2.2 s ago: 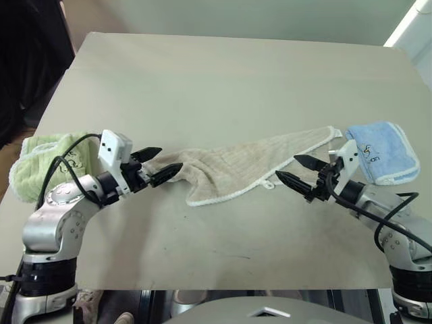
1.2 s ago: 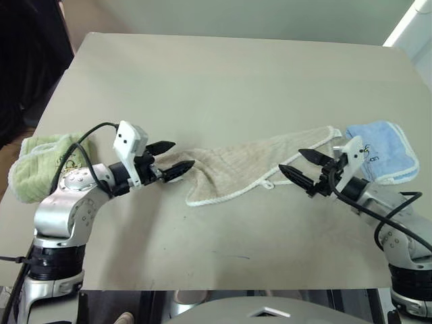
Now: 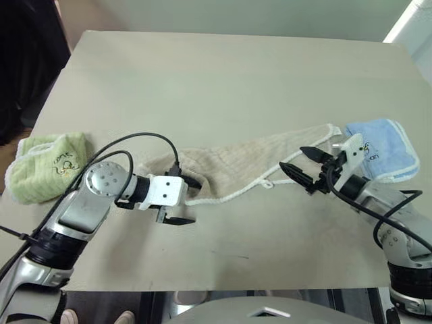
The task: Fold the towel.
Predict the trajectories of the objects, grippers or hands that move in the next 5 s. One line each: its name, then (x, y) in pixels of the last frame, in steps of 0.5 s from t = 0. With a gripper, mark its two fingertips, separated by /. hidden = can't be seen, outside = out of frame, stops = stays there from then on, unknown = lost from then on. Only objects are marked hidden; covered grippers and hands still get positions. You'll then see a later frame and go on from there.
beige towel: (244, 164) (245, 160) (245, 158) (245, 158) (247, 155) (247, 141) (244, 121) (240, 124) (236, 140) (233, 150) (234, 148)
left gripper: (202, 187)/(196, 221) (192, 188)/(191, 199) (177, 187)/(177, 189) (171, 186)/(171, 188) (162, 160)/(162, 162) (148, 105)/(148, 107) (132, 105)/(132, 107) (131, 110)/(131, 112) (139, 117)/(139, 120) (141, 116)/(144, 124) (133, 104)/(146, 122)
right gripper: (299, 148)/(279, 162) (305, 139)/(284, 157) (321, 126)/(300, 150) (328, 116)/(316, 144) (334, 121)/(329, 136) (344, 107)/(344, 112) (350, 119)/(349, 123) (343, 133)/(341, 137) (326, 149)/(325, 152) (320, 154)/(316, 161) (329, 143)/(318, 162)

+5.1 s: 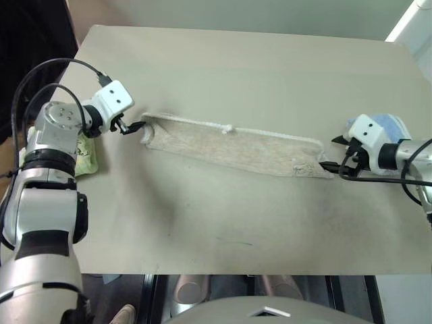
beige towel: (234, 148) (235, 147) (236, 146) (236, 144) (246, 144) (246, 145) (236, 146) stops
left gripper: (131, 101)/(146, 122) (142, 97)/(162, 117) (167, 105)/(184, 126) (192, 113)/(206, 134) (193, 116)/(208, 137) (198, 119)/(212, 140) (204, 123)/(217, 144) (204, 125)/(219, 144) (196, 128)/(212, 143) (190, 128)/(202, 143) (189, 128)/(192, 146)
right gripper: (331, 140)/(318, 163) (331, 136)/(321, 158) (320, 142)/(319, 164) (308, 148)/(316, 169) (323, 153)/(328, 165) (313, 150)/(314, 155) (281, 142)/(280, 144) (266, 141)/(254, 150) (276, 135)/(267, 142) (282, 129)/(281, 131) (282, 117)/(281, 119)

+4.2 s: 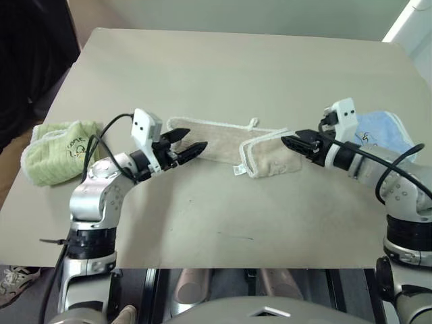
beige towel: (235, 146) (234, 147) (234, 147) (234, 148) (231, 148) (230, 149) (226, 147) (208, 137) (230, 139) (235, 145) (234, 146)
left gripper: (190, 129)/(208, 142) (190, 128)/(198, 144) (189, 127)/(189, 147) (186, 128)/(180, 150) (177, 132)/(171, 153) (172, 135)/(167, 152) (162, 135)/(161, 139) (153, 105)/(153, 108) (235, 129)/(235, 131) (253, 142)/(261, 148) (235, 118)/(251, 128)
right gripper: (282, 136)/(281, 138) (282, 125)/(281, 127) (282, 113)/(281, 115) (282, 103)/(281, 106) (280, 106)/(280, 109) (280, 109)/(279, 111) (280, 112)/(279, 114) (282, 112)/(281, 114) (298, 110)/(297, 112) (306, 110)/(305, 112) (285, 122)/(284, 124)

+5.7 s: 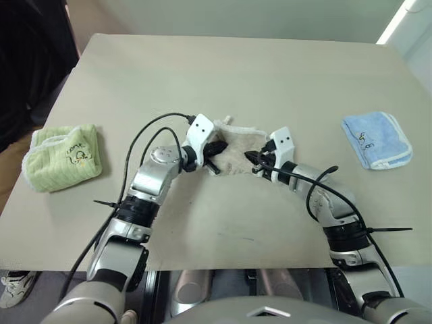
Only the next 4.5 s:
beige towel: (233, 146) (232, 146) (231, 146) (229, 146) (237, 139) (249, 131) (283, 121) (382, 115) (382, 132) (382, 132)
left gripper: (227, 142)/(227, 144) (218, 137)/(218, 139) (208, 129)/(209, 131) (198, 122)/(199, 124) (200, 122)/(201, 124) (202, 122)/(202, 124) (204, 123)/(205, 125) (211, 124)/(211, 126) (217, 126)/(217, 128) (219, 129)/(219, 131)
right gripper: (245, 152)/(244, 154) (247, 149)/(248, 152) (248, 146)/(250, 150) (248, 142)/(252, 148) (252, 134)/(256, 139) (260, 124)/(263, 129) (292, 114)/(294, 118) (392, 112)/(393, 116) (392, 139)/(394, 149) (427, 132)/(429, 159)

